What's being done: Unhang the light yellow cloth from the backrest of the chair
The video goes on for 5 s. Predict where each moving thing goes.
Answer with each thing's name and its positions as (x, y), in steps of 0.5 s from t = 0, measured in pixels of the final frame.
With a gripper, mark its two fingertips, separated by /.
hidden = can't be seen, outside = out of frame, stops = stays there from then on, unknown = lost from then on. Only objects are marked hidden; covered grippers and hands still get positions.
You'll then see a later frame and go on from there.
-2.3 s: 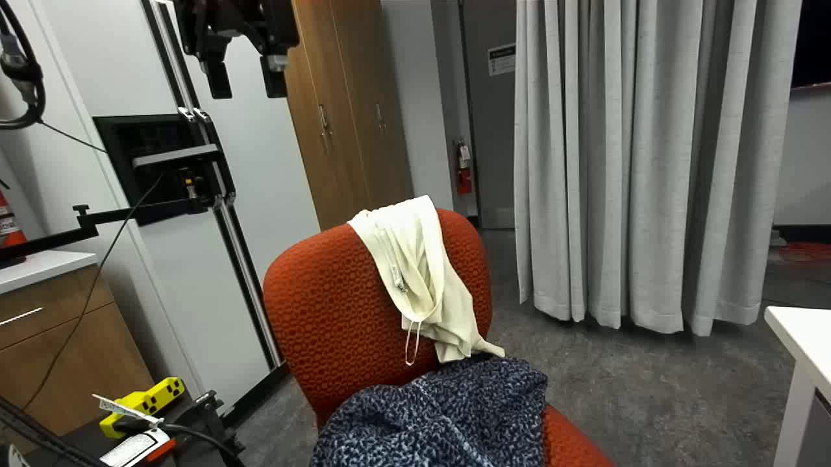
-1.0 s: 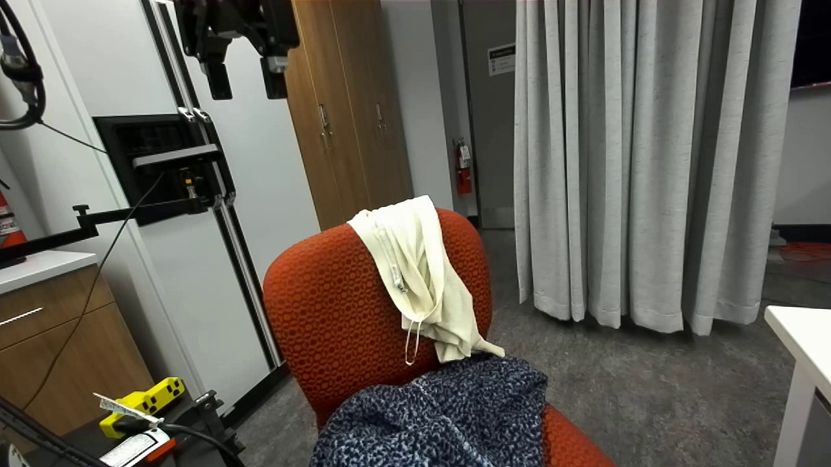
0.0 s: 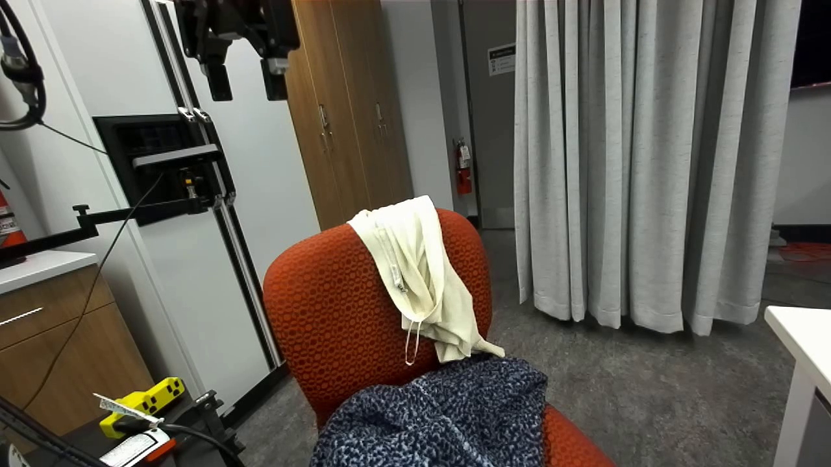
gripper: (276, 101)/(226, 101) (277, 104)/(227, 104) (279, 105)/(229, 105) (279, 106)/(229, 106) (310, 96)/(261, 99) (350, 108)/(308, 108) (351, 112)/(309, 111) (367, 155)/(331, 149) (391, 193)/(361, 183) (392, 210)/(365, 199) (397, 221)/(371, 208)

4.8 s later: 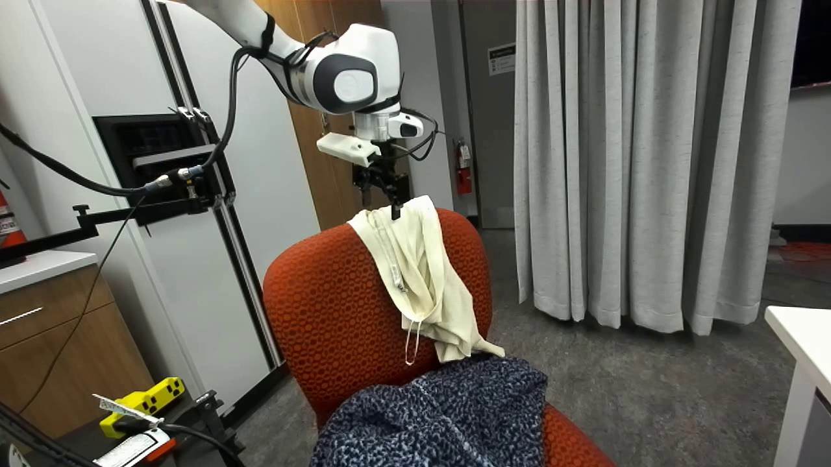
light yellow cloth: (421, 272) (421, 272) (421, 271) (419, 266) (412, 246) (409, 187) (417, 138) (425, 110) (436, 97) (418, 102) (364, 130)
gripper: (395, 218)/(368, 206) (399, 223)/(375, 211) (395, 216)/(386, 212) (392, 193)/(390, 193) (387, 118)/(385, 118) (389, 5)/(386, 6) outside outside outside outside outside

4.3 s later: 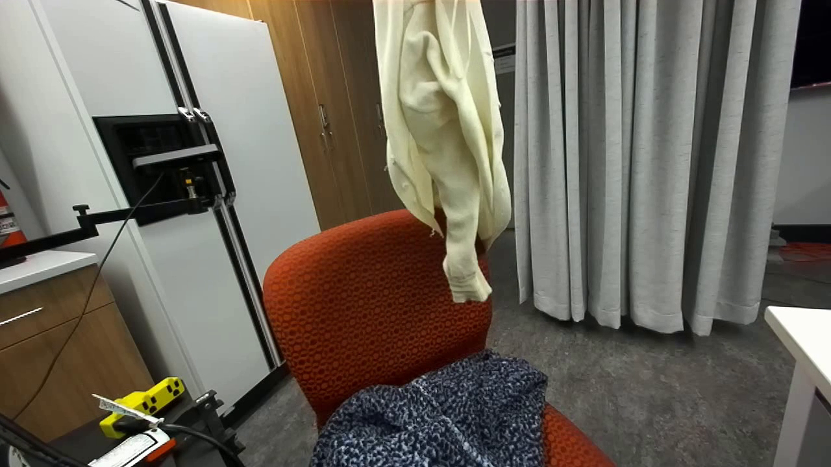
light yellow cloth: (443, 90) (389, 117) (336, 144) (288, 179) (408, 262) (433, 307) (432, 346) (429, 384) (427, 402) stops
gripper: outside outside outside outside (378, 13)/(376, 13) (408, 118)/(406, 118) (386, 173)/(384, 173) (386, 186)/(371, 182) (410, 175)/(372, 170) (444, 165)/(400, 165) (450, 163)/(405, 165)

